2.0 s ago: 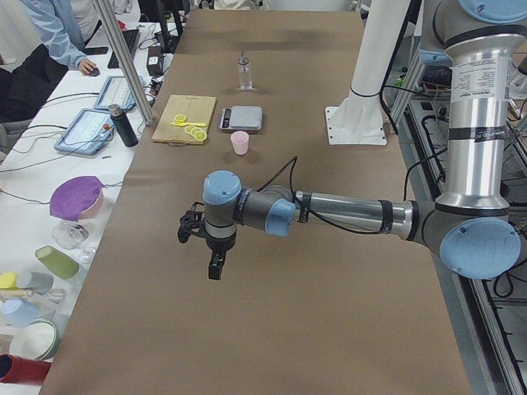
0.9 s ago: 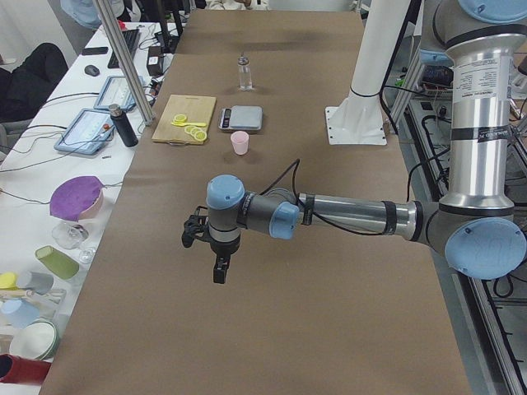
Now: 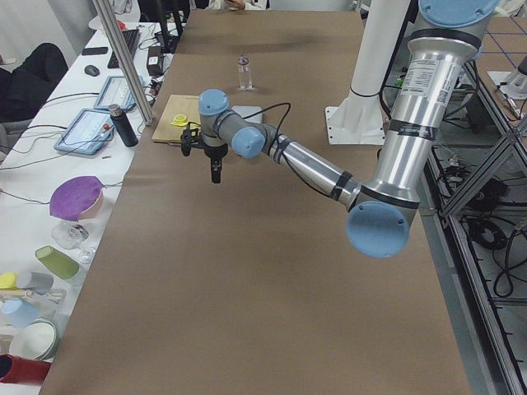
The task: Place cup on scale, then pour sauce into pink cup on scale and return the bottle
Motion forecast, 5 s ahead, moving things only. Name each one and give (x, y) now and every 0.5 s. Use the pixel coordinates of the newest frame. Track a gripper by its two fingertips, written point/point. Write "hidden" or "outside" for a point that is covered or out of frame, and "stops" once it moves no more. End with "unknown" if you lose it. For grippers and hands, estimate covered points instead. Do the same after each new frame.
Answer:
pink cup: hidden hidden hidden (240, 142) (240, 142) (237, 133) (235, 125) (238, 117) (240, 110) stops
robot's left gripper: (217, 183)/(218, 163) (236, 151)/(233, 135) (240, 147)/(237, 132) (242, 152)/(240, 137) (242, 152)/(240, 143) (238, 137)/(238, 137) (236, 113)/(235, 113) (240, 106)/(240, 106) (243, 110)/(243, 109) (243, 113)/(239, 103) (229, 123)/(224, 107)
robot's right gripper: (257, 2)/outside (258, 3)/outside (258, 3)/outside (258, 3)/outside (258, 3)/outside (255, 2)/outside outside (239, 1)/outside (235, 2)/outside (243, 7)/(238, 2) (260, 33)/(257, 26)

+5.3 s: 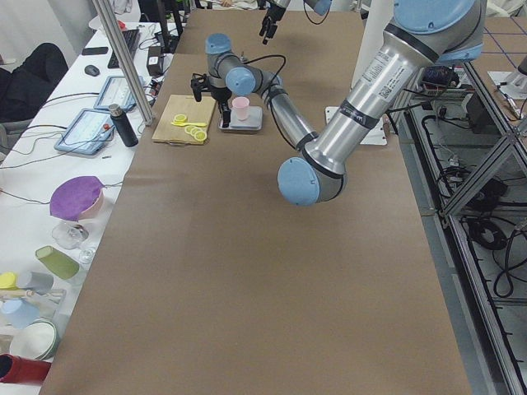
clear glass sauce bottle: (245, 73) (245, 73) (245, 73) (245, 73) (245, 73) (243, 71) (240, 70) (238, 66) stops
robot's left gripper: (224, 127)/(220, 111) (217, 135)/(213, 118) (215, 140)/(212, 123) (215, 141)/(211, 125) (215, 142)/(211, 125) (215, 142)/(211, 125) (214, 142)/(211, 125) (210, 142)/(207, 125) (198, 164)/(200, 146) (194, 181)/(197, 162) (193, 188)/(196, 169)
robot's right gripper: (263, 47)/(260, 39) (258, 65)/(256, 57) (256, 71)/(254, 63) (253, 75)/(250, 67) (248, 75)/(245, 66) (243, 76)/(241, 67) (240, 76)/(238, 69) (229, 67)/(227, 58) (233, 70)/(229, 58) (236, 77)/(232, 64) (234, 71)/(231, 59)

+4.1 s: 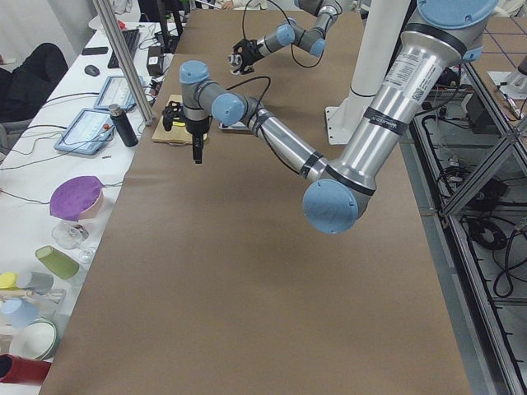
robot's left gripper: (195, 172)/(198, 154) (194, 183)/(197, 164) (192, 190)/(196, 171) (191, 198)/(194, 179) (191, 200)/(194, 181) (190, 200)/(194, 181) (189, 198)/(192, 179) (187, 194)/(191, 175) (187, 192)/(191, 172) stops
robot's right gripper: (236, 73)/(232, 60) (236, 76)/(232, 63) (233, 70)/(230, 58) (230, 69)/(228, 59) (229, 70)/(227, 59) (229, 73)/(227, 60) (230, 62)/(227, 48) (231, 56)/(230, 47) (233, 60)/(233, 52) (234, 64)/(233, 56) (233, 67)/(230, 60)

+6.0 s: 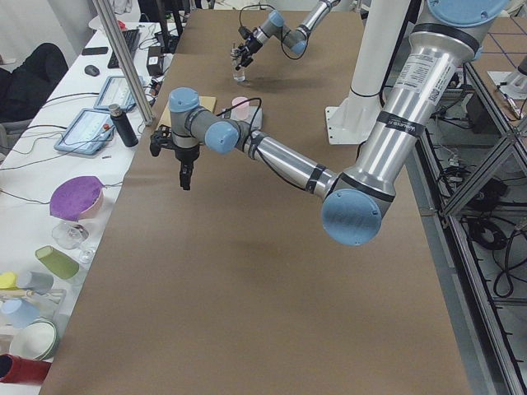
robot's left gripper: (187, 189)/(191, 170) (187, 189)/(191, 170) (187, 190)/(191, 170) (187, 190)/(191, 171) (187, 190)/(191, 171) (187, 190)/(191, 171) (184, 189)/(188, 170) (168, 208)/(175, 187) (186, 277)/(194, 246) (214, 303)/(219, 271) (216, 305)/(219, 273)
robot's right gripper: (236, 68)/(232, 62) (236, 70)/(233, 63) (237, 71)/(233, 64) (238, 70)/(233, 62) (244, 68)/(238, 60) (255, 61)/(249, 55) (246, 38)/(242, 31) (238, 14)/(236, 9) (246, 11)/(246, 6) (247, 9)/(249, 5) (248, 8)/(250, 3)

